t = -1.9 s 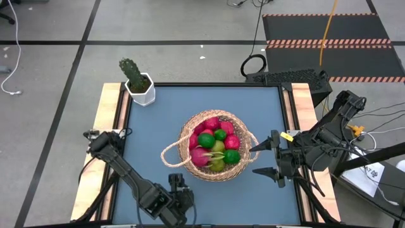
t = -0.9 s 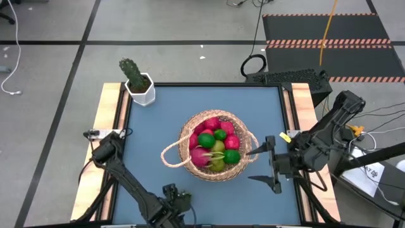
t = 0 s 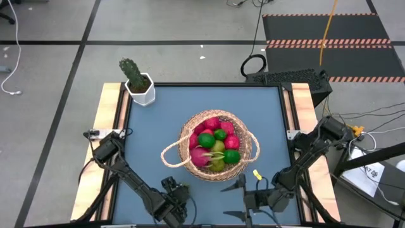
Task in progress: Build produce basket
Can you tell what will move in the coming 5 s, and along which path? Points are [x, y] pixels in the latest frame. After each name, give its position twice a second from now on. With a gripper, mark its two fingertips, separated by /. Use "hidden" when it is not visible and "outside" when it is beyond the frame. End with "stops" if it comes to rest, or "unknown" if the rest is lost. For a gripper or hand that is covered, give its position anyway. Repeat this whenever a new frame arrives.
bunch of dark grapes: [178, 196] [178, 196] [178, 196] [178, 196] [178, 196] [178, 196] [178, 196] [178, 196] [178, 196] [181, 196] [189, 198]
robot's left gripper: [178, 186]/[184, 202] [182, 189]/[188, 206] [183, 190]/[186, 207] [185, 191]/[186, 202] [181, 190]/[183, 198] [183, 190]/[184, 196] [188, 196]/[189, 201] [180, 198]/[181, 202] [170, 205]/[171, 210] [171, 200]/[172, 205] [180, 195]/[181, 200]
robot's right gripper: [224, 212]/[221, 192] [216, 210]/[215, 193] [207, 211]/[206, 196] [202, 208]/[202, 194] [204, 209]/[204, 195] [204, 210]/[204, 195] [204, 209]/[204, 195] [201, 211]/[201, 198] [201, 218]/[200, 205] [203, 220]/[203, 208] [203, 211]/[204, 199]

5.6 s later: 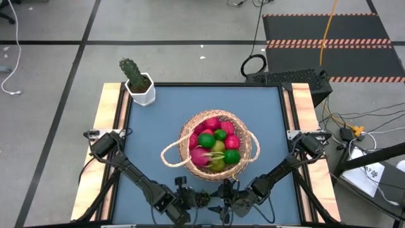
robot's right gripper: [208, 207]/[210, 196] [213, 213]/[214, 202] [208, 205]/[211, 193] [204, 202]/[207, 193] [205, 198]/[205, 196] [204, 199]/[204, 198] [204, 201]/[204, 200] [204, 201]/[204, 200] [204, 202]/[204, 199] [207, 207]/[207, 195] [206, 209]/[205, 198]

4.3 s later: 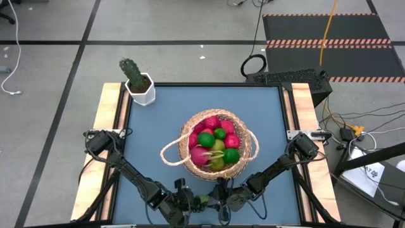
bunch of dark grapes: [197, 204] [198, 204] [199, 204] [199, 204] [199, 204] [200, 206] [205, 204] [217, 198] [230, 189] [244, 180] [250, 177]
robot's left gripper: [195, 201]/[195, 203] [195, 200]/[195, 203] [196, 199]/[196, 202] [196, 199]/[196, 202] [196, 199]/[196, 202] [198, 201]/[198, 204] [196, 198]/[197, 205] [194, 193]/[194, 198] [197, 182]/[198, 188] [201, 169]/[202, 174] [206, 167]/[207, 172]
robot's right gripper: [207, 206]/[207, 197] [205, 209]/[204, 196] [207, 207]/[206, 199] [207, 207]/[206, 196] [205, 204]/[205, 200] [205, 204]/[205, 202] [208, 205]/[208, 204] [218, 199]/[218, 197] [237, 185]/[236, 183] [254, 171]/[254, 170] [258, 173]/[258, 172]

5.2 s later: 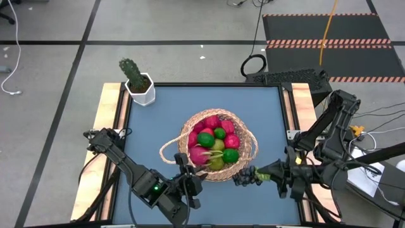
bunch of dark grapes: [251, 176] [254, 187] [254, 191] [259, 199] [259, 199] [254, 195] [252, 184] [253, 183] [248, 163] [242, 143] [236, 128]
robot's left gripper: [206, 167]/[208, 173] [207, 167]/[208, 173] [207, 167]/[208, 173] [207, 167]/[208, 173] [207, 167]/[208, 173] [208, 165]/[209, 170] [208, 163]/[210, 169] [208, 163]/[210, 169] [208, 163]/[210, 169] [206, 162]/[208, 167] [191, 152]/[194, 157]
robot's right gripper: [258, 173]/[258, 172] [260, 183]/[260, 183] [258, 186]/[258, 186] [264, 194]/[264, 195] [264, 195]/[264, 195] [261, 190]/[261, 189] [260, 177]/[261, 176] [259, 177]/[259, 176] [260, 181]/[260, 179] [253, 162]/[253, 161] [242, 121]/[243, 119]

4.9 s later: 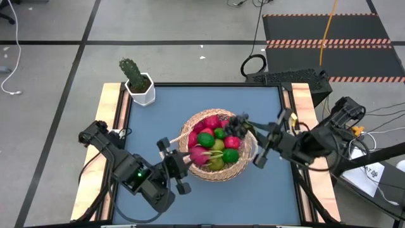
bunch of dark grapes: [238, 127] [228, 133] [220, 139] [221, 139] [225, 134] [227, 135] [229, 135] [230, 136] [230, 137] [227, 141] [225, 146]
robot's right gripper: [246, 125]/[247, 124] [225, 132]/[225, 131] [222, 135]/[223, 134] [224, 135]/[224, 134] [227, 133]/[227, 132] [230, 132]/[230, 131] [233, 132]/[233, 131] [235, 133]/[235, 131] [236, 133]/[236, 131] [231, 138]/[231, 131] [228, 148]/[229, 140]

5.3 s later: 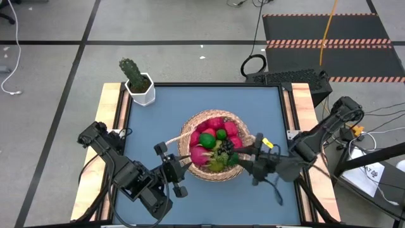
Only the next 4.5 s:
robot's left gripper: [190, 155]/[193, 161] [192, 157]/[195, 162] [192, 154]/[195, 159] [194, 139]/[197, 144] [181, 123]/[181, 123] [174, 124]/[175, 125] [166, 120]/[166, 121] stops
robot's right gripper: [232, 159]/[233, 150] [256, 177]/[254, 168] [255, 186]/[255, 183] [269, 164]/[269, 164] [277, 137]/[277, 137] [272, 133]/[272, 133] [270, 131]/[270, 131] [267, 134]/[267, 134] [265, 142]/[265, 142] [260, 147]/[260, 147]

